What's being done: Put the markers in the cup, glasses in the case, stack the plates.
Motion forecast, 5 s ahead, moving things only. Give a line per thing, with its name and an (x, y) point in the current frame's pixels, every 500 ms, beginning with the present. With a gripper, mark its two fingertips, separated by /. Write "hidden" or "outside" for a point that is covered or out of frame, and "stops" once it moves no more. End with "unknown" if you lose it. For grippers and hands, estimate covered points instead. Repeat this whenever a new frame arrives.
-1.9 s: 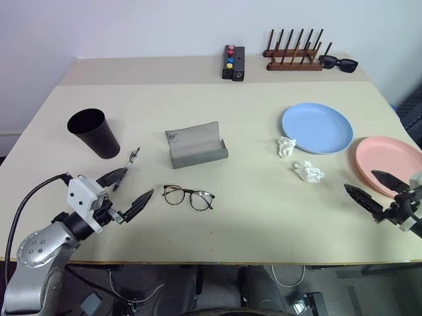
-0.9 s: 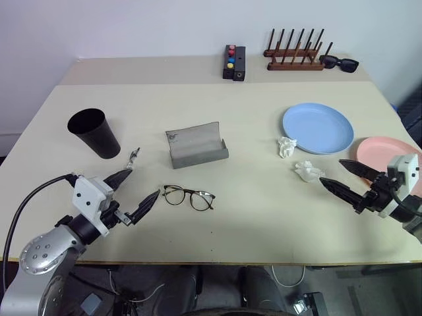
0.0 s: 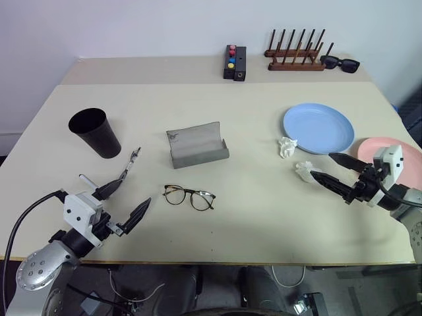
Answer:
left gripper: (123, 179)/(151, 197) (125, 175)/(153, 193) (130, 170)/(159, 188) (136, 171)/(165, 189) (138, 167)/(165, 186) (130, 163)/(160, 178) (102, 169)/(138, 174) (89, 163)/(127, 167) (99, 166)/(134, 174) (105, 168)/(140, 176) (108, 167)/(142, 176)
right gripper: (310, 171)/(328, 153) (309, 169)/(327, 151) (308, 167)/(327, 149) (308, 170)/(327, 152) (309, 169)/(328, 150) (307, 165)/(326, 147) (304, 164)/(322, 146) (303, 166)/(321, 147) (304, 170)/(321, 150) (306, 172)/(322, 148) (306, 173)/(321, 147)

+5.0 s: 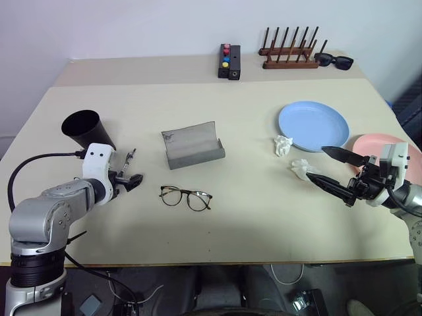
clear pen with black grip: (123, 171) (123, 171) (123, 171) (123, 171) (126, 171) (128, 172) (135, 160) (104, 103) (67, 74) (50, 67) (32, 64)
left gripper: (108, 167)/(142, 176) (107, 168)/(141, 177) (106, 164)/(139, 172) (108, 163)/(140, 170) (119, 169)/(136, 173) (125, 172)/(131, 174) (133, 162)/(139, 164) (103, 111)/(109, 113) (68, 81)/(75, 80) (53, 75)/(60, 73) (36, 73)/(42, 71)
right gripper: (306, 173)/(321, 147) (306, 172)/(322, 146) (305, 173)/(322, 147) (306, 174)/(322, 149) (306, 173)/(323, 149) (305, 172)/(322, 148) (291, 170)/(306, 145) (277, 182)/(283, 152) (266, 184)/(271, 153) (264, 169)/(270, 139) (263, 166)/(270, 137)

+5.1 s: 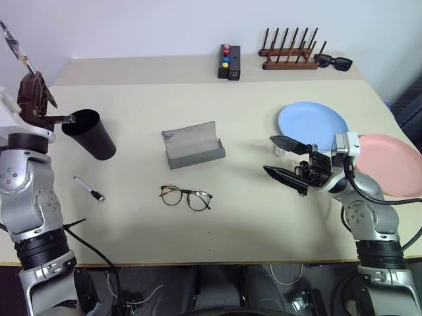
clear pen with black grip: (28, 64) (40, 91) (63, 97) (81, 115) (98, 134) stops
white marker with black cap: (89, 189) (89, 189) (89, 189) (89, 189) (89, 189) (89, 189) (89, 189) (89, 189) hidden hidden (82, 176)
left gripper: (32, 73)/(39, 71) (41, 95)/(48, 94) (62, 98)/(69, 97) (31, 102)/(53, 93) (0, 106)/(38, 89) (8, 142)/(48, 129) (25, 179)/(61, 160) (61, 196)/(93, 178) (72, 196)/(101, 177) (77, 191)/(93, 180) (80, 178)/(86, 174)

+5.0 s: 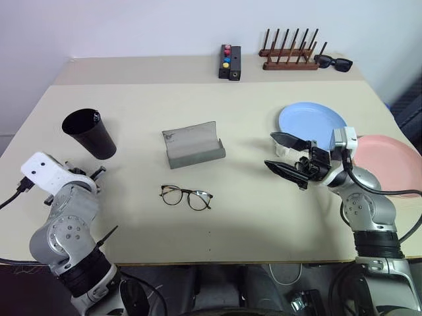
white marker with black cap: (82, 176) (80, 125) (71, 107) (56, 90) (41, 70) (48, 84) (50, 91) (57, 93) (65, 94) (72, 98) (73, 109)
left gripper: (80, 178)/(86, 174) (74, 122)/(80, 119) (65, 103)/(71, 100) (51, 86)/(57, 83) (34, 63)/(43, 61) (40, 74)/(49, 73) (42, 79)/(50, 79) (49, 81)/(57, 81) (58, 82)/(66, 82) (65, 86)/(73, 86) (66, 97)/(74, 96)
right gripper: (264, 161)/(270, 134) (260, 161)/(265, 133) (257, 161)/(263, 133) (256, 160)/(262, 132) (253, 160)/(258, 131) (253, 161)/(257, 132) (252, 161)/(257, 132) (250, 161)/(256, 131) (249, 160)/(255, 131) stops

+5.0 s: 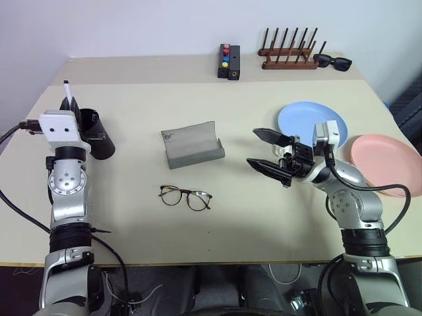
white marker with black cap: (73, 109) (74, 112) hidden hidden hidden (85, 141) hidden (78, 143) stops
black cup: (88, 134) (88, 134) (88, 134) (88, 134) (88, 134) (87, 134) (84, 135) stops
grey glasses case: (193, 145) (193, 145) (193, 145) (193, 145) (193, 145) (191, 145) (189, 146) (187, 146) (188, 146) (187, 144) (186, 140)
left gripper: (66, 97)/(74, 96) (67, 100)/(75, 99) (53, 93)/(90, 95) (66, 69)/(102, 74) (117, 92)/(145, 105) (140, 117)/(161, 134) (159, 130)/(171, 150) (171, 143)/(177, 162) (173, 148)/(178, 169) (173, 151)/(178, 165) (172, 154)/(176, 159)
right gripper: (247, 159)/(253, 130) (249, 160)/(255, 130) (251, 163)/(256, 133) (253, 163)/(258, 134) (253, 163)/(259, 134) (251, 162)/(259, 135) (249, 162)/(259, 135) (249, 163)/(260, 136) (249, 166)/(260, 139) stops

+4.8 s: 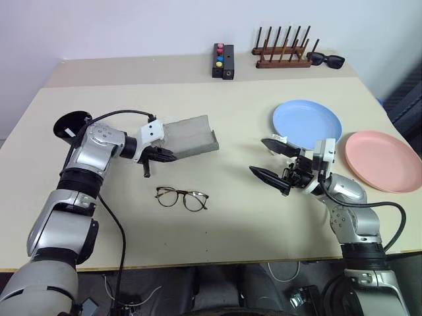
grey glasses case: (187, 140) (184, 142) (182, 144) (181, 146) (177, 151) (175, 157) stops
left gripper: (173, 153)/(177, 159) (170, 155)/(173, 160) (166, 157)/(169, 162) (164, 159)/(167, 165) (160, 164)/(162, 170) (156, 170)/(159, 175) (158, 170)/(158, 182) (164, 159)/(163, 174) (170, 155)/(169, 169) (175, 178)/(174, 186) (179, 186)/(176, 194)
right gripper: (249, 167)/(261, 140) (247, 171)/(258, 143) (245, 175)/(255, 146) (251, 189)/(256, 158) (259, 193)/(265, 162) (259, 194)/(267, 163) (259, 194)/(266, 163) stops

